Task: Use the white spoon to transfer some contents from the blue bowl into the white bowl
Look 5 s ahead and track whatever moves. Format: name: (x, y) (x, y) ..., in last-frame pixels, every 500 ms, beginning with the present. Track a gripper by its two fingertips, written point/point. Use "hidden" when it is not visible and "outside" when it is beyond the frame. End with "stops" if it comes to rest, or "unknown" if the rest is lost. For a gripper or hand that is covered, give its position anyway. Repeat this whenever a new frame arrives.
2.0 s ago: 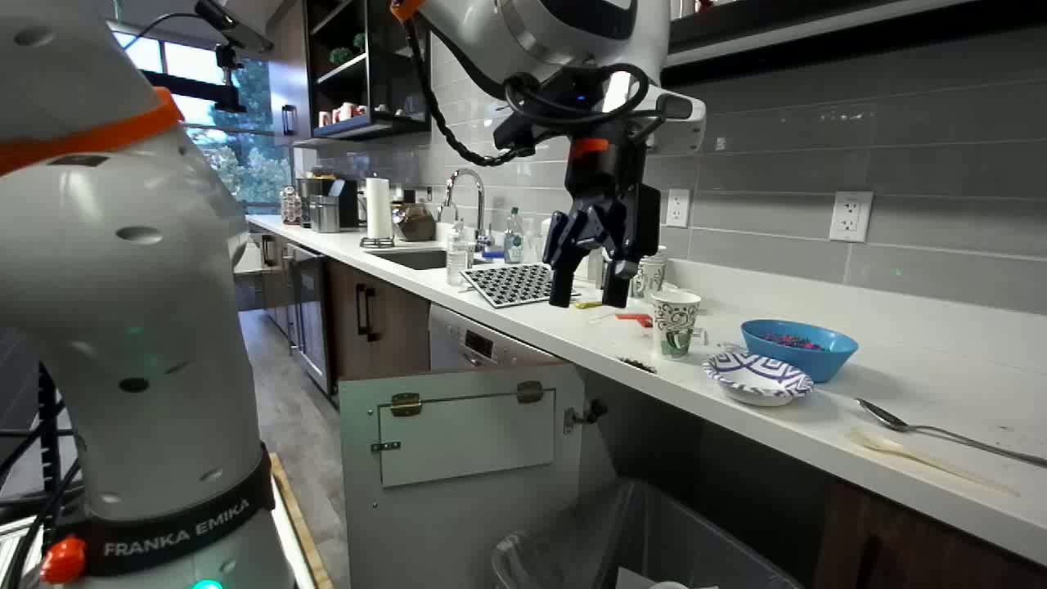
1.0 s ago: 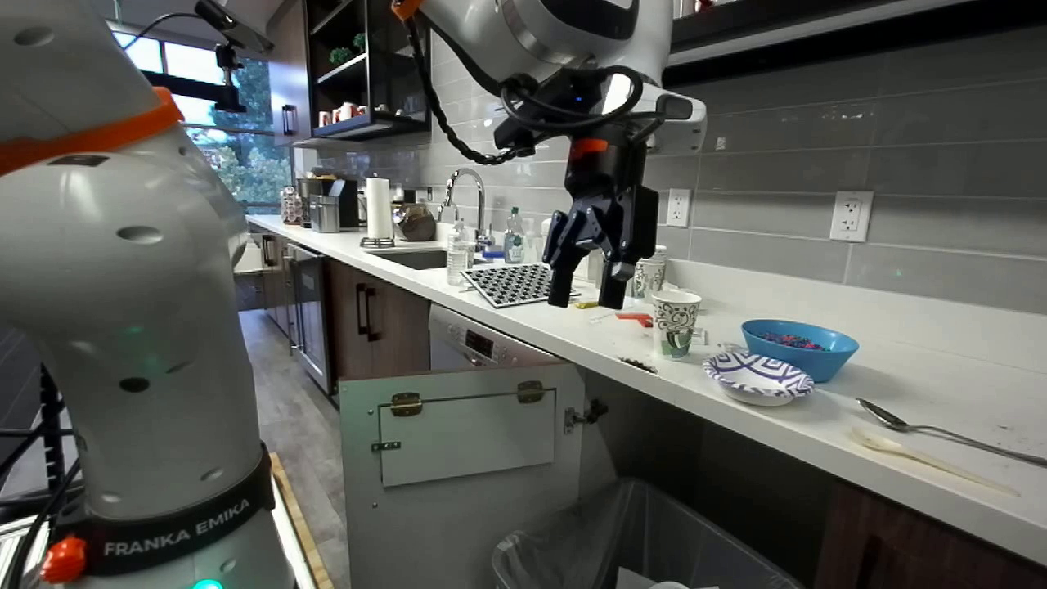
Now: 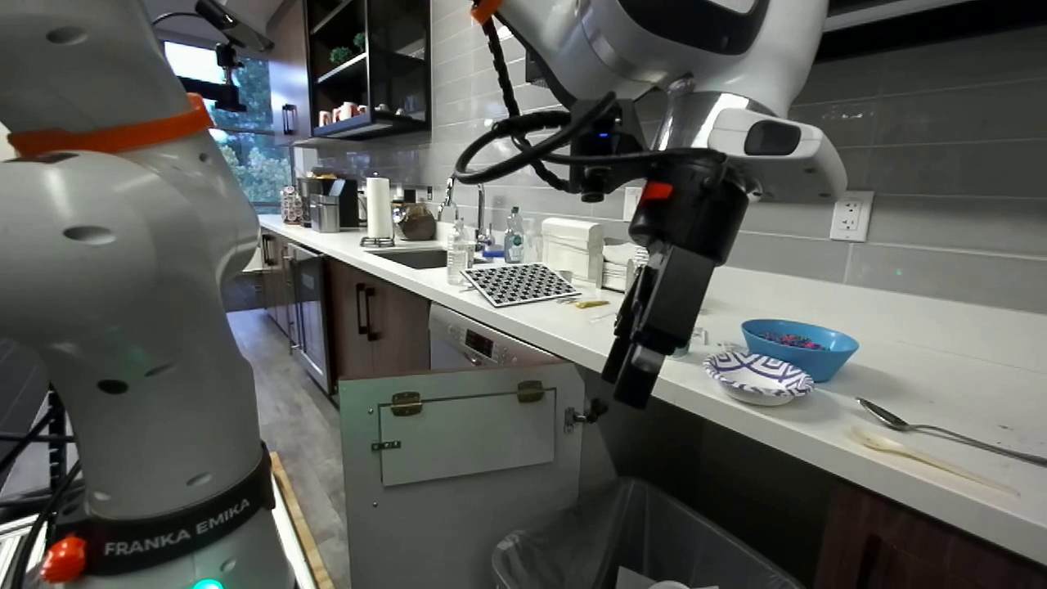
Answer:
gripper: (631, 404)/(614, 385) (655, 400)/(635, 378) (784, 341)/(742, 322) (821, 330)/(774, 313) (823, 329)/(776, 312) (833, 334)/(799, 316) (855, 374)/(833, 351) (915, 424)/(891, 392) (920, 430)/(895, 398) (933, 457)/(905, 420) (939, 473)/(915, 437)

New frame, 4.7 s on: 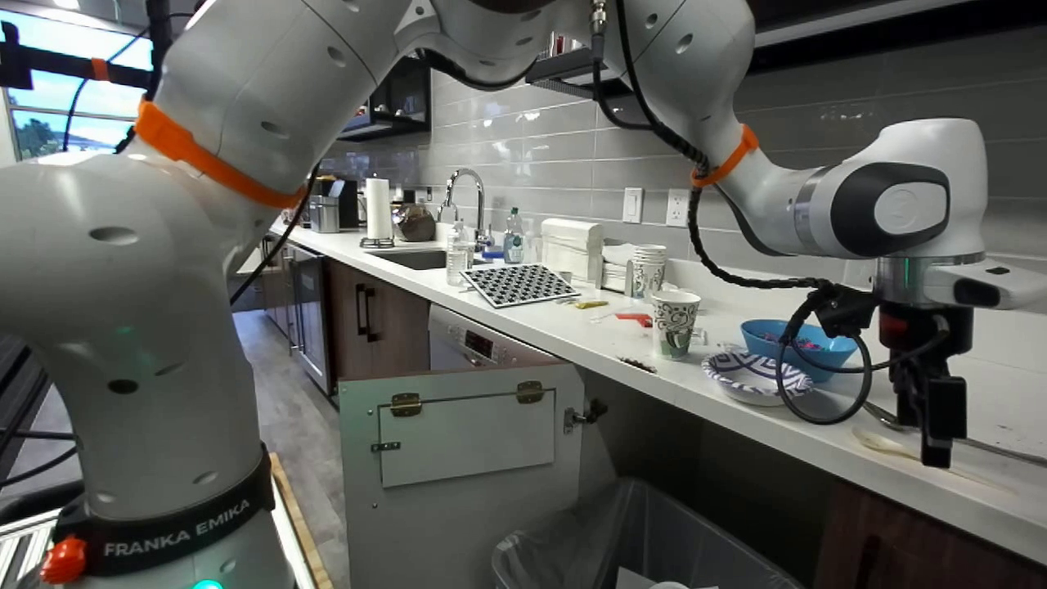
white plastic spoon: (923, 458) (923, 458) (923, 458) (923, 458) (942, 421) (950, 347) (886, 306) (843, 276) (821, 264) stops
gripper: (938, 464)/(910, 427) (938, 476)/(917, 441) (938, 474)/(925, 449) (940, 467)/(937, 461) (959, 442)/(955, 436) (975, 335)/(971, 330) (863, 285)/(860, 279) (861, 283)/(858, 277) (831, 262)/(827, 257) stops

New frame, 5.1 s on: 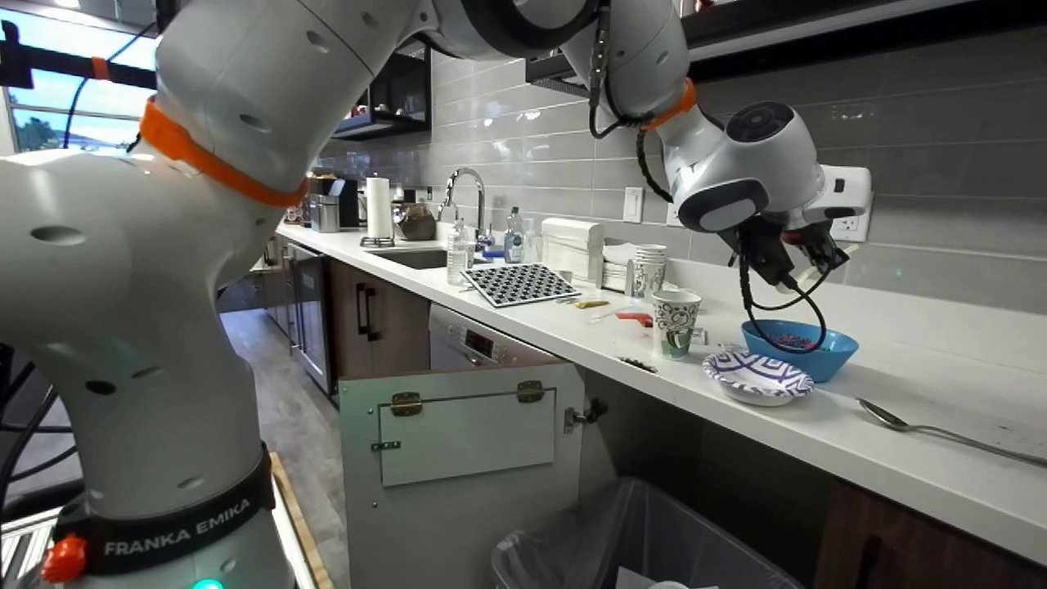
white plastic spoon: (820, 268) (821, 275) (825, 293) (822, 312) (824, 322) (826, 329) (823, 333) (820, 337) stops
gripper: (823, 269)/(818, 265) (827, 271)/(821, 268) (835, 290)/(828, 287) (829, 303)/(822, 301) (832, 308)/(824, 306) (837, 317)/(830, 316) (832, 326)/(824, 324) (829, 332)/(821, 331) (823, 339)/(816, 338) stops

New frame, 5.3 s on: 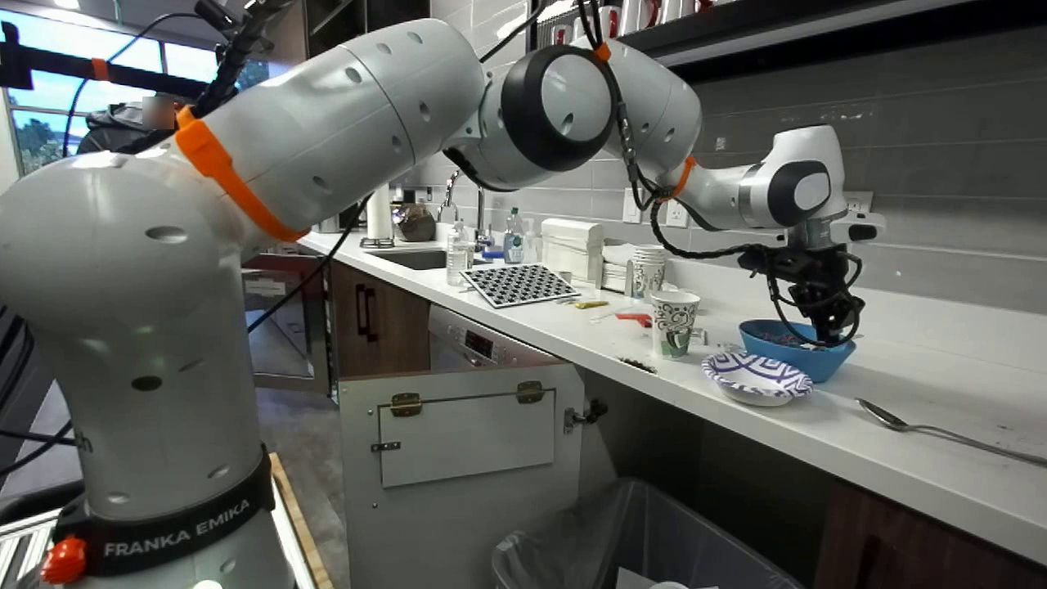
white plastic spoon: (821, 344) (824, 343) (826, 339) (824, 319) (822, 298) (817, 285) (803, 286) (790, 288) (786, 289) (787, 289) (793, 281)
spoonful of colorful cereal: (790, 342) (791, 340) (792, 336) (792, 318) (793, 299) (788, 287) (773, 288) (758, 289) stops
gripper: (834, 345)/(827, 343) (841, 345)/(836, 342) (842, 342)/(837, 339) (840, 321)/(836, 318) (849, 294)/(845, 291) (836, 282)/(832, 279) (831, 277)/(827, 274) (807, 288)/(803, 285) (802, 291)/(798, 287) (803, 290)/(800, 286) (808, 283)/(804, 278)

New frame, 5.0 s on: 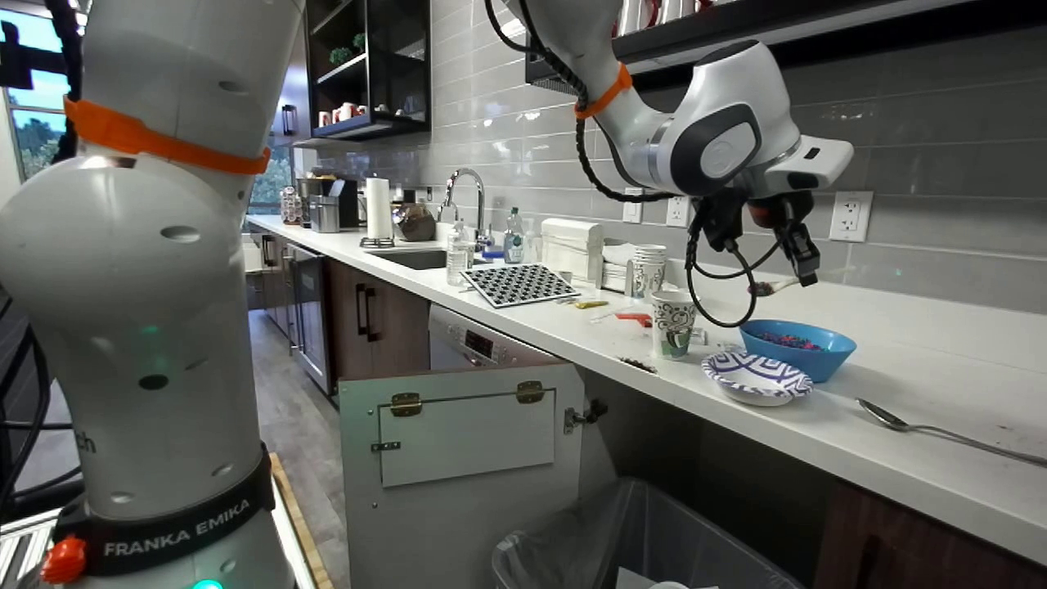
white plastic spoon: (793, 281) (804, 272) (801, 266) (798, 256) (798, 248) (802, 235) (804, 224) (809, 219) (815, 219) (819, 229) (824, 246)
spoonful of colorful cereal: (759, 290) (767, 283) (764, 280) (763, 273) (766, 265) (768, 258) (771, 251) (754, 335) (745, 385) stops
gripper: (808, 283)/(804, 278) (814, 272)/(810, 267) (807, 265)/(803, 261) (808, 257)/(804, 252) (807, 246)/(803, 242) (812, 235)/(807, 231) (812, 226)/(806, 222) (817, 213)/(810, 210) (826, 215)/(819, 211) (826, 217)/(819, 213) (832, 248)/(825, 244)

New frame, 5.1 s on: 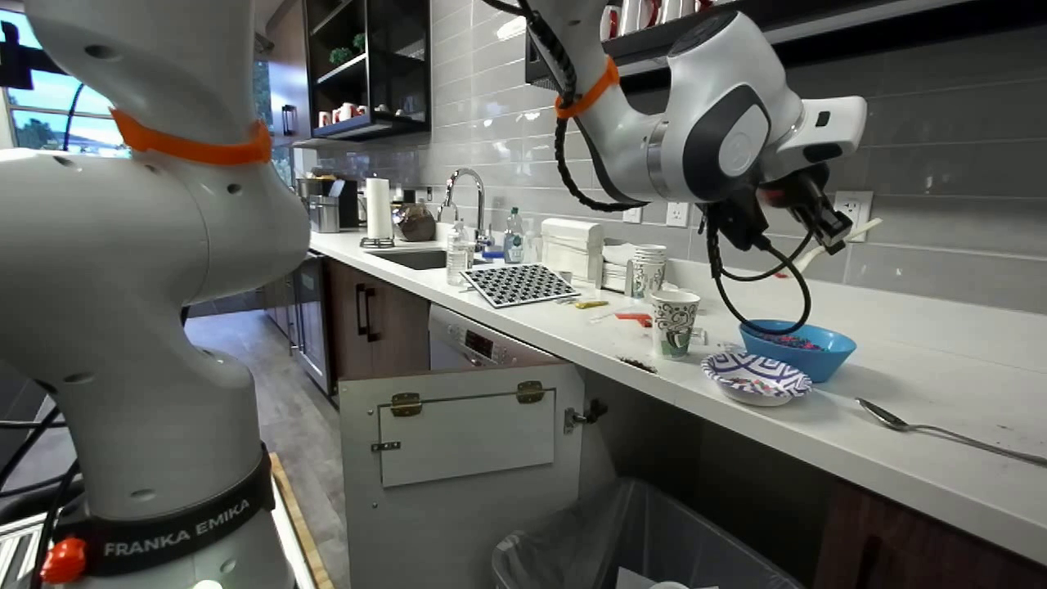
white plastic spoon: (825, 249) (829, 252) (845, 285) (871, 315) (901, 340) (923, 377) (933, 425) (945, 451) (954, 470) stops
gripper: (834, 250)/(828, 245) (849, 251)/(843, 248) (854, 287)/(849, 284) (905, 326)/(900, 321) (934, 346)/(930, 341) (944, 390)/(939, 384) (949, 435)/(945, 430) (957, 462)/(954, 456) (988, 445)/(973, 419) (1030, 382)/(1003, 345) (982, 345)/(946, 312)

